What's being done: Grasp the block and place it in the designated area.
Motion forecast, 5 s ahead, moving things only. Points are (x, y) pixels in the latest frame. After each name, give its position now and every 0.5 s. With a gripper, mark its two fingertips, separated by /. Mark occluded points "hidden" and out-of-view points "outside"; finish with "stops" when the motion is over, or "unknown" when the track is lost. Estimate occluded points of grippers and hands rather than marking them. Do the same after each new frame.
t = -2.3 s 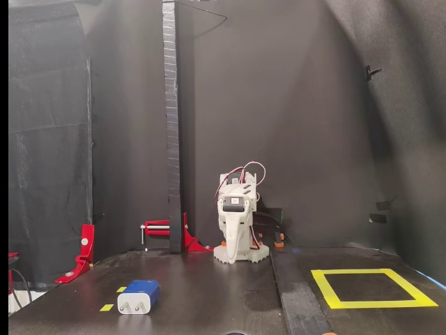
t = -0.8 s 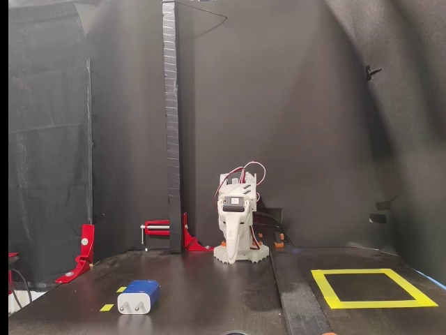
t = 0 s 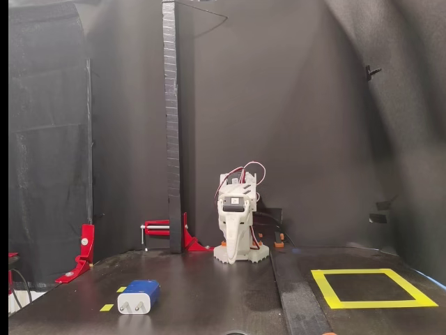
gripper: (233, 263)/(233, 263) (231, 241)/(231, 241) (228, 190)/(228, 190) (226, 172)/(226, 172) (184, 186)/(184, 186) (153, 186)/(153, 186) (144, 188)/(144, 188) (123, 200)/(123, 200) (119, 221)/(119, 221) (136, 239)/(136, 239) (137, 244)/(137, 244)

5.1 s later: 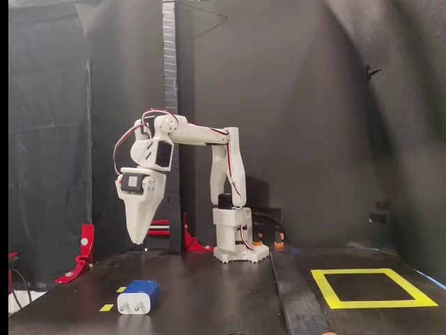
blue and white charger block: (139, 297) (139, 297) (139, 297) (139, 297) (139, 297) (139, 297) (139, 297) (139, 295) (140, 293) (145, 266) (156, 235)
gripper: (137, 244)/(137, 244) (132, 243)/(132, 243) (134, 244)/(134, 244) (134, 247)/(175, 250) (131, 253)/(175, 256) (121, 288)/(166, 290) (118, 307)/(163, 309) (120, 310)/(149, 311) (122, 309)/(152, 309) (131, 275)/(160, 276) (147, 237)/(176, 238)

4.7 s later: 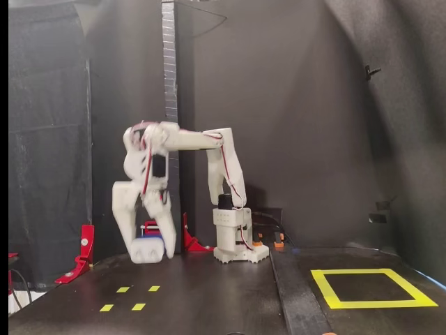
blue and white charger block: (148, 249) (161, 225) (196, 229) (263, 231) (320, 232) (338, 230) (351, 239) (357, 264) (360, 277) stops
gripper: (137, 255)/(166, 256) (148, 236)/(177, 237) (181, 240)/(212, 241) (254, 246)/(286, 245) (311, 246)/(342, 245) (333, 240)/(361, 239) (335, 243)/(363, 242) (341, 279)/(369, 281) (344, 289)/(373, 291) (342, 286)/(388, 290) (340, 278)/(392, 282)

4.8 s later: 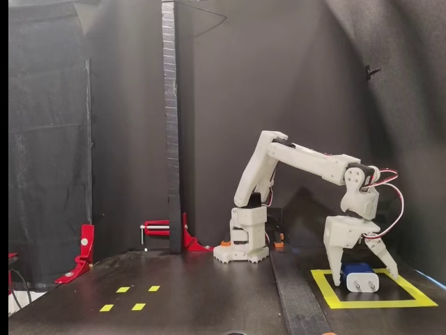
gripper: (341, 284)/(393, 289) (338, 252)/(391, 252) (330, 231)/(383, 229) (331, 236)/(349, 235) (331, 234)/(331, 234) (334, 236)/(334, 236) (330, 238)/(330, 238) (292, 248)/(292, 248) (229, 254)/(229, 254) (220, 231)/(220, 231) (219, 200)/(219, 200)

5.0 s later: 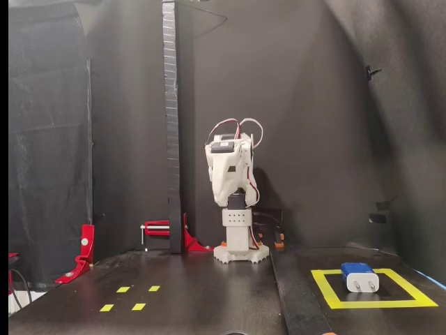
gripper: (219, 200)/(219, 200) (223, 198)/(223, 198) (227, 223)/(227, 223) (234, 263)/(234, 263) stops

